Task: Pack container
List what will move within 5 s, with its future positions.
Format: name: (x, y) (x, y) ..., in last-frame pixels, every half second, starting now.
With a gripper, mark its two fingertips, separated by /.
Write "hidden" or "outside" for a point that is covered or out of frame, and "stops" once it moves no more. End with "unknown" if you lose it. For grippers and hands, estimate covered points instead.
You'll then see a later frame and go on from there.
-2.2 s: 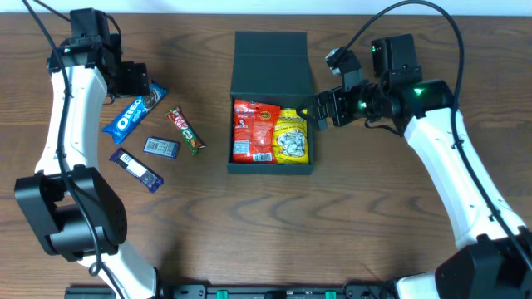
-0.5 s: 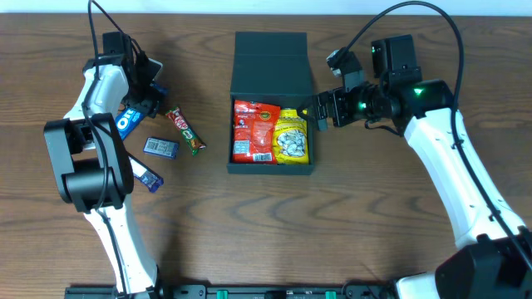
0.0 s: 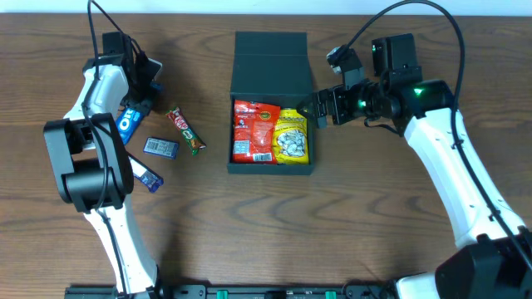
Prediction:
blue Oreo pack: (136, 114) (136, 115) (161, 88) (253, 104) (299, 131) (300, 135) (300, 139) (302, 135) stops
robot's left gripper: (137, 100)/(151, 106) (136, 99)/(150, 102) (152, 62)/(168, 60) (263, 92)/(279, 91) (294, 109)/(310, 107) (293, 116)/(308, 112) (295, 123)/(310, 120) (290, 121)/(312, 117) (303, 108)/(303, 109) (308, 141)/(308, 142) (301, 153)/(302, 153)
robot's right gripper: (298, 108)/(329, 97) (299, 103)/(331, 93) (329, 83)/(364, 85) (412, 63)/(447, 78) (422, 65)/(459, 78) stops

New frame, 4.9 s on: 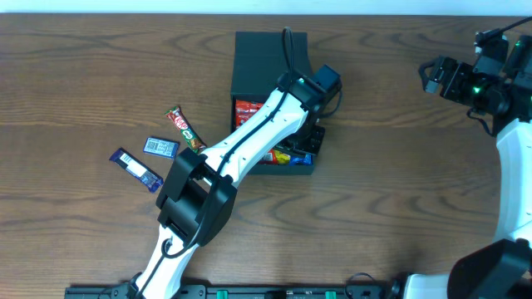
red and green KitKat bar: (185, 130) (185, 130) (185, 130) (185, 130) (185, 130) (185, 130) (186, 131) (187, 130) (194, 118) (226, 91) (252, 111)
robot's left gripper: (301, 153)/(302, 154) (302, 154)/(303, 154) (296, 133)/(297, 133) (193, 99)/(194, 98) (183, 126)/(199, 116) (176, 127)/(193, 113) (180, 138)/(196, 126) (183, 136)/(191, 130) (186, 114)/(192, 111) (240, 95)/(248, 95) (289, 118)/(297, 119)

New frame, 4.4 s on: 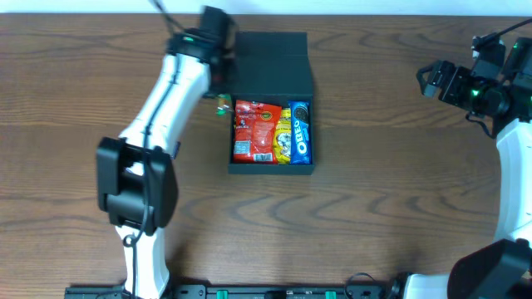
red and green KitKat bar: (221, 87) (247, 107) (272, 127) (283, 135) stops
robot's left gripper: (222, 88)/(229, 86) (288, 117)/(296, 118) (287, 126)/(295, 126) (281, 131)/(296, 131) (215, 97)/(232, 93) (147, 145)/(160, 135) (135, 166)/(149, 156) (133, 174)/(143, 163) (133, 173)/(143, 162) (129, 175)/(138, 162) (130, 173)/(141, 157)

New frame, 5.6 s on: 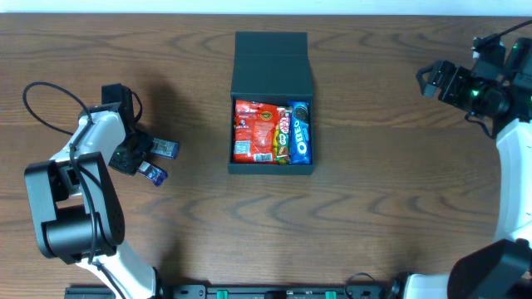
long dark blue snack bar: (139, 166) (140, 164) (125, 122) (197, 105) (266, 119) (276, 124) stops
robot's left gripper: (134, 168)/(142, 155) (135, 166)/(142, 157) (119, 111)/(125, 105) (253, 84)/(261, 83) (277, 113)/(286, 113) (267, 117)/(283, 118) (240, 98)/(260, 95) (131, 138)/(147, 119) (150, 152)/(165, 132) (154, 153)/(166, 135) (161, 152)/(170, 139)
robot's right gripper: (419, 73)/(455, 87) (419, 73)/(455, 87) (419, 73)/(455, 87) (427, 73)/(462, 89) (429, 80)/(464, 96) (427, 84)/(462, 100) stops

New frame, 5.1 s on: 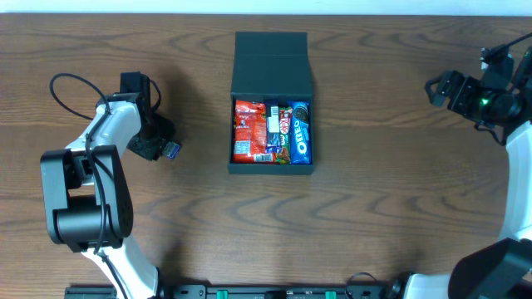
small blue packet with barcode: (164, 145) (162, 121) (220, 120) (261, 120) (256, 124) stops
robot's left gripper: (161, 151)/(169, 140) (159, 120)/(169, 111) (241, 87)/(255, 85) (251, 122)/(264, 122) (245, 124)/(266, 124) (222, 47)/(223, 47) (176, 49)/(176, 48) (212, 70)/(212, 69) (232, 75)/(232, 75) (237, 83)/(237, 82) (240, 76)/(241, 75)
robot's right gripper: (427, 84)/(463, 100) (429, 82)/(464, 97) (429, 82)/(464, 97) (426, 87)/(462, 103) (427, 85)/(462, 101) (405, 76)/(413, 79) (347, 85)/(347, 85) (337, 71)/(337, 71) (324, 81)/(324, 81) (312, 89)/(312, 89) (306, 73)/(306, 73)

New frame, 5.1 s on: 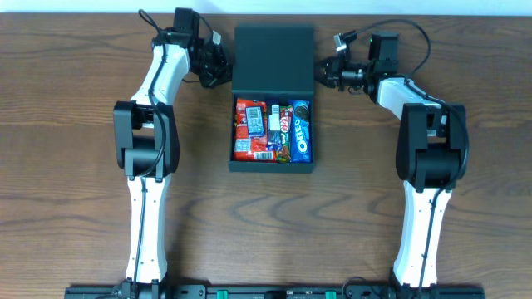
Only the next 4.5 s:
dark green box with hinged lid: (273, 99) (272, 85) (273, 81) (273, 95) (272, 133) stops
robot's left gripper: (241, 74)/(241, 74) (236, 54)/(236, 54) (232, 29)/(232, 29) (230, 57)/(230, 57) (232, 75)/(233, 75) (214, 47)/(215, 47) (208, 58)/(209, 58) (187, 51)/(188, 51) (177, 168)/(178, 168) (160, 204)/(202, 217)
robot's right gripper: (305, 69)/(305, 69) (303, 62)/(303, 62) (307, 43)/(307, 43) (306, 45)/(306, 45) (307, 40)/(307, 40) (317, 32)/(317, 32) (349, 49)/(349, 49) (374, 73)/(374, 73) (385, 167)/(385, 167) (365, 225)/(410, 209)

